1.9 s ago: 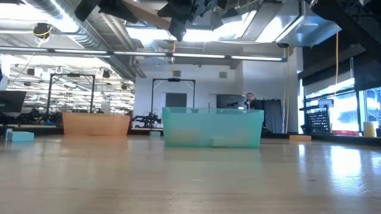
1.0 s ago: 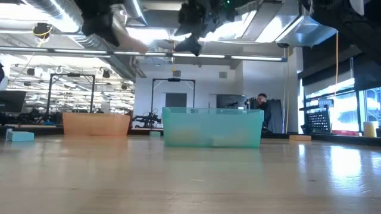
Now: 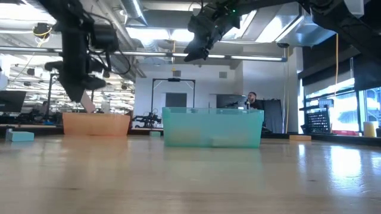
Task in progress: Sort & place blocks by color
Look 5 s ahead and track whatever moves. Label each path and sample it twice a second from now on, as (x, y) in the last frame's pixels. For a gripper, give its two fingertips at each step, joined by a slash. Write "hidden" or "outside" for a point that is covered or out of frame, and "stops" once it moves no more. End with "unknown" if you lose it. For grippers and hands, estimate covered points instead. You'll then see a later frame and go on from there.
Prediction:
orange block: (86, 102) (85, 116) hidden hidden hidden hidden hidden hidden hidden hidden hidden
robot's left gripper: (76, 101)/(78, 102) (74, 111)/(78, 114) (87, 99)/(92, 101) (62, 80)/(63, 77) (47, 73)/(41, 70) (30, 85)/(18, 82) (36, 85)/(26, 82) (42, 86)/(34, 84) (46, 86)/(39, 83) (44, 90)/(32, 82) (38, 105)/(44, 102)
robot's right gripper: (185, 52)/(185, 60) (185, 53)/(185, 60) (186, 53)/(185, 61) (186, 48)/(184, 57) (200, 35)/(191, 47) (197, 28)/(187, 41) (191, 25)/(180, 37) (188, 30)/(179, 40) (188, 38)/(180, 47) stops

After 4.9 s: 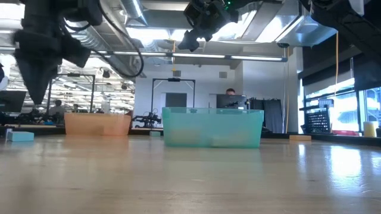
light blue block: (21, 136) (21, 136) (21, 136) (22, 136) (25, 136) (29, 136) (31, 136) (35, 135) hidden hidden hidden
robot's left gripper: (38, 104)/(35, 100) (37, 105)/(67, 104) (10, 112)/(46, 115) outside/(31, 135) outside/(31, 142) (6, 141)/(24, 142) (11, 139)/(28, 141) (18, 139)/(34, 141) (33, 128)/(46, 130) (31, 96)/(32, 92) outside
robot's right gripper: (188, 38)/(180, 47) (186, 37)/(178, 46) (185, 37)/(177, 45) (185, 37)/(177, 45) (185, 37)/(177, 45) (185, 37)/(177, 45) (185, 37)/(177, 45) (185, 37)/(177, 45) (185, 37)/(176, 45) (185, 37)/(176, 45) (185, 27)/(175, 37)

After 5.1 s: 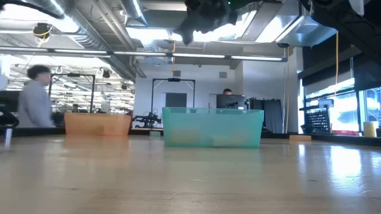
robot's left gripper: outside outside outside outside outside outside (37, 55)/(27, 46) (51, 48)/(42, 39) (46, 43)/(34, 31) (55, 36)/(44, 23) (63, 33)/(53, 20)
robot's right gripper: (186, 20)/(175, 31) (187, 17)/(176, 28) (188, 17)/(176, 29) (188, 17)/(177, 29) (208, 10)/(196, 27) outside/(221, 4) outside outside outside outside outside

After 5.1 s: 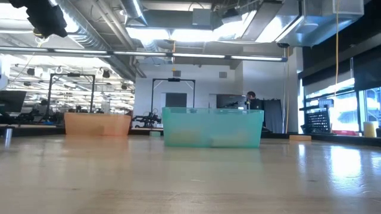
green block: hidden hidden hidden hidden hidden hidden hidden hidden (352, 62) (309, 45) (256, 25)
robot's left gripper: (64, 34)/(56, 22) (72, 32)/(66, 19) (74, 29)/(68, 16) (74, 29)/(68, 16) (74, 29)/(67, 16) (74, 29)/(67, 16) (74, 29)/(67, 16) (74, 29)/(68, 16) (76, 29)/(69, 17) (85, 21)/(72, 18) outside
robot's right gripper: outside outside outside outside outside outside outside outside outside (239, 8)/(241, 30) outside

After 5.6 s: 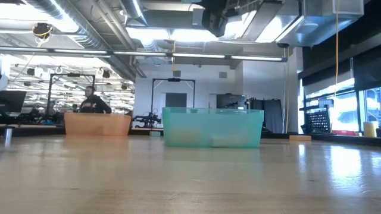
green block: (191, 1) (197, 1) (203, 2) (207, 2) (209, 3) (211, 4) (212, 5) (212, 5) (212, 5) (213, 6) (227, 7)
robot's right gripper: outside outside outside outside/(196, 0) outside/(196, 0) outside/(201, 7) outside/(201, 7) outside/(200, 7) outside/(200, 7) outside/(200, 8) (226, 7)/(221, 24)

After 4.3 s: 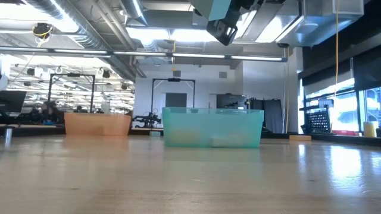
green block: (212, 5) (220, 7) (232, 10) (235, 18) (235, 27) (235, 30) (234, 29) (231, 28) (229, 28) (228, 27) (229, 24)
robot's left gripper: outside outside outside outside outside/(222, 9) (226, 10)/(212, 27) (227, 12)/(214, 29) (232, 20)/(220, 36) (230, 16)/(221, 28) (225, 19)/(219, 30) (219, 31)/(211, 43)
robot's right gripper: outside/(200, 8) (214, 1)/(209, 20) outside/(226, 6) (235, 18)/(230, 33) (237, 25)/(232, 40) (239, 28)/(233, 42) (236, 27)/(230, 41) (240, 29)/(234, 43) (237, 29)/(231, 42) (231, 26)/(224, 39) (233, 17)/(225, 32)

